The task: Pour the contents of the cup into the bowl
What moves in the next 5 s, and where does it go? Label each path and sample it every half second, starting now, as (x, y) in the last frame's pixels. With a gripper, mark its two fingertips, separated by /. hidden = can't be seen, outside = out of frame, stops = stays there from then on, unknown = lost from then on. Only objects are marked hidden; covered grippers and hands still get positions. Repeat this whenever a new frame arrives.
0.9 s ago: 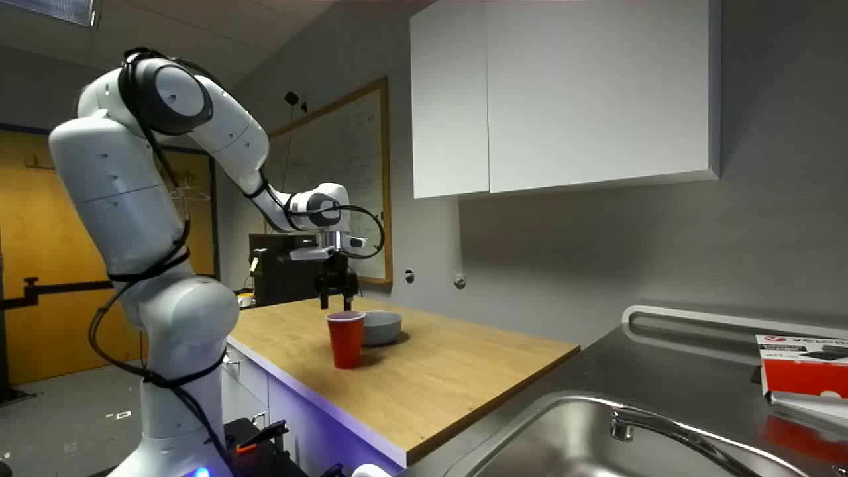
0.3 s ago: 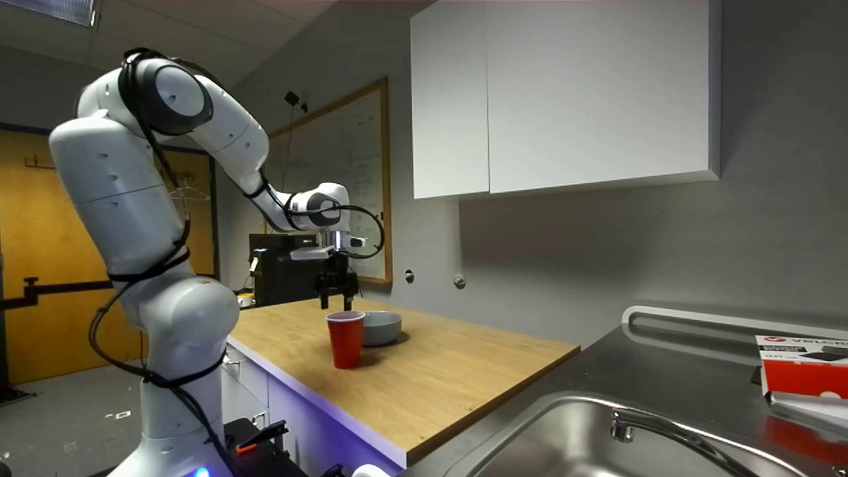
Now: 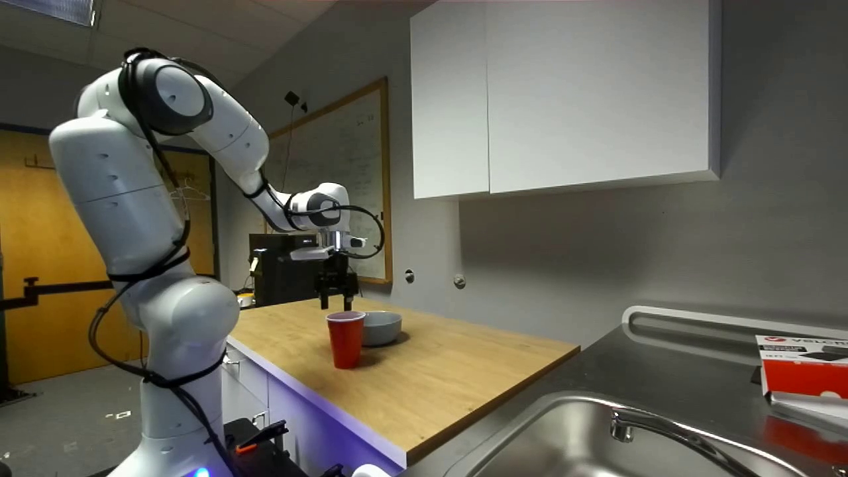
red plastic cup: (346, 339) (346, 339) (346, 339) (349, 338) (359, 337) (364, 338) (364, 337) (369, 339) (372, 336) (375, 319) (373, 298)
gripper: (348, 310)/(326, 309) (350, 308)/(330, 306) (358, 307)/(341, 301) (364, 315)/(351, 304) (361, 323)/(353, 308) (360, 323)/(354, 308) (361, 338)/(357, 323) (369, 339)/(368, 334) (374, 333)/(374, 333) (376, 322)/(376, 322) (376, 282)/(376, 282)

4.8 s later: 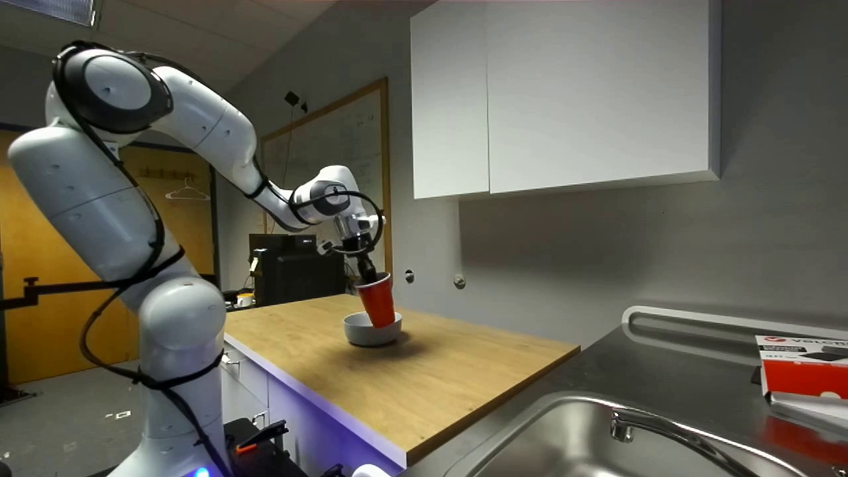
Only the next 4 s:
red plastic cup: (376, 299) (369, 295) (361, 290) (354, 286) (350, 284) (349, 284) (348, 285) (351, 282) (354, 278)
gripper: (377, 299)/(377, 299) (370, 268)/(370, 268) (359, 274)/(358, 274) (345, 283)/(345, 283) (341, 278)/(341, 278) (351, 278)/(351, 278) (343, 277)/(343, 277) (346, 273)/(345, 273) (354, 269)/(354, 269)

